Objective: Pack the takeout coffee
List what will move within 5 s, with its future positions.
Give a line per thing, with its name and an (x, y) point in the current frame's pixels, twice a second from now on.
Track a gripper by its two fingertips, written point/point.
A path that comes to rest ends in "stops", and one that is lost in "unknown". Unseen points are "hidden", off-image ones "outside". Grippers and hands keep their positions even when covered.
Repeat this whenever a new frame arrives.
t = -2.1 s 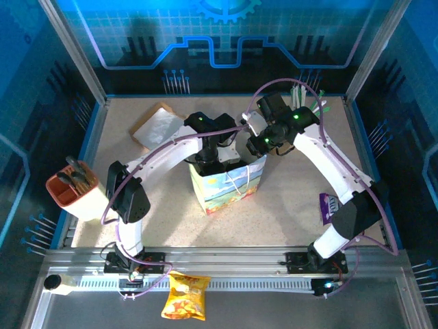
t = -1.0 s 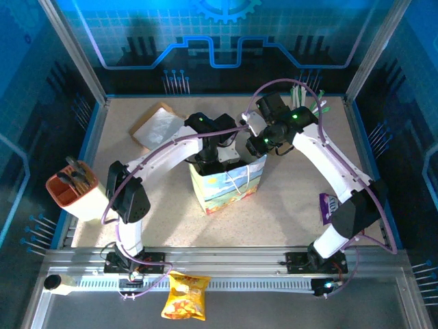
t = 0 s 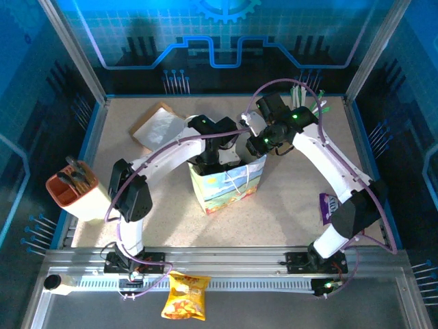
robot's left gripper: (208, 172)/(216, 185) (209, 174)/(216, 187) (209, 175)/(217, 188) (209, 175)/(217, 187) (211, 173)/(221, 189) (212, 167)/(222, 184) (214, 157)/(225, 176) (215, 142)/(228, 161) (192, 127)/(212, 138) (175, 125)/(194, 124) (180, 127)/(198, 127)
robot's right gripper: (250, 150)/(252, 149) (250, 150)/(252, 149) (250, 150)/(251, 149) (249, 151)/(252, 149) (249, 151)/(252, 149) (249, 151)/(252, 149) (249, 151)/(252, 149) (247, 152)/(254, 147) (249, 130)/(265, 123) (300, 102)/(316, 106) (288, 107)/(303, 111)

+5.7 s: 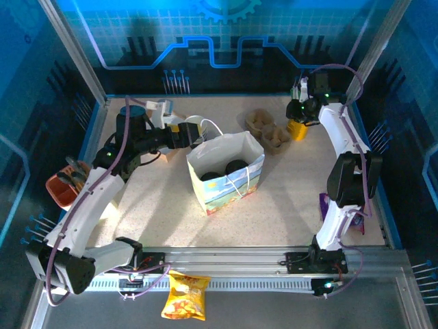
brown wrapped straw: hidden (293, 120) (296, 115) (287, 118) (257, 142) (259, 144) hidden hidden hidden hidden hidden
robot's left gripper: (183, 128)/(200, 128) (183, 128)/(200, 128) (183, 128)/(200, 129) (171, 123)/(191, 123) (167, 126)/(187, 125) (166, 128)/(185, 127) (163, 130)/(183, 130) (161, 131)/(181, 130) (166, 132)/(184, 131) stops
robot's right gripper: (289, 113)/(298, 114) (297, 115)/(299, 115) (308, 101)/(309, 101) (294, 95)/(294, 95) (268, 112)/(269, 111) (260, 119)/(261, 119) (227, 145)/(230, 140) (208, 157)/(215, 147) (248, 156)/(260, 145) (252, 154)/(252, 154) (251, 142)/(251, 141)

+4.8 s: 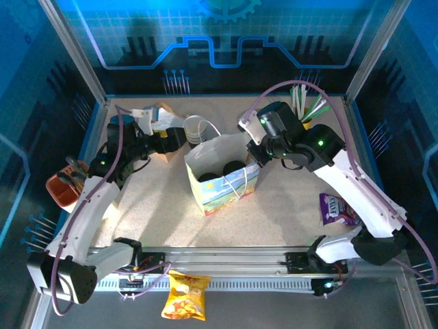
green wrapped straw: (295, 108) (295, 108) (295, 108) hidden hidden hidden hidden (292, 105) (273, 119) (243, 141) (215, 162)
robot's right gripper: (251, 144)/(251, 144) (233, 147)/(235, 145) (206, 161)/(212, 151) (268, 121)/(283, 118) (280, 124)/(301, 121) (286, 118)/(294, 116) (289, 114)/(290, 113) (296, 100)/(297, 100) (283, 108)/(283, 108) (254, 140)/(254, 140) (223, 153)/(223, 153)

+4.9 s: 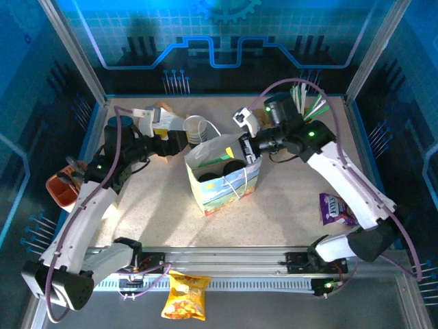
green wrapped straw: (218, 160) (218, 170) stops
robot's left gripper: (168, 132)/(187, 134) (169, 132)/(187, 134) (168, 132)/(187, 134) (169, 130)/(188, 133) (154, 131)/(175, 129) (141, 128)/(163, 121) (146, 133)/(165, 129) (153, 141)/(169, 141) (156, 146)/(168, 146) (157, 145)/(166, 145) (158, 143)/(164, 142)
robot's right gripper: (228, 151)/(228, 151) (224, 153)/(228, 150) (238, 144)/(244, 141) (254, 130)/(265, 124) (270, 125)/(293, 118) (272, 121)/(293, 121) (272, 123)/(293, 122) (271, 124)/(291, 123) (270, 125)/(291, 124) stops

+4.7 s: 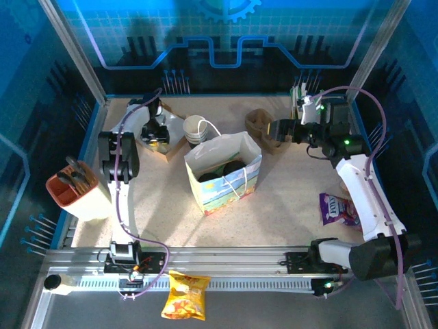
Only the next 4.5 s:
white napkin: (159, 130) (159, 130) (159, 127) (154, 117) (151, 97) (191, 116) (218, 139) (220, 147) (222, 156) (222, 159)
robot's left gripper: (157, 145)/(165, 144) (158, 142)/(163, 141) (159, 141)/(161, 140) (151, 124)/(152, 124) (134, 105)/(135, 105) (186, 139)/(187, 140) (205, 150)/(206, 151) (207, 150)/(215, 157) (157, 121)/(173, 122) (149, 134)/(166, 130)

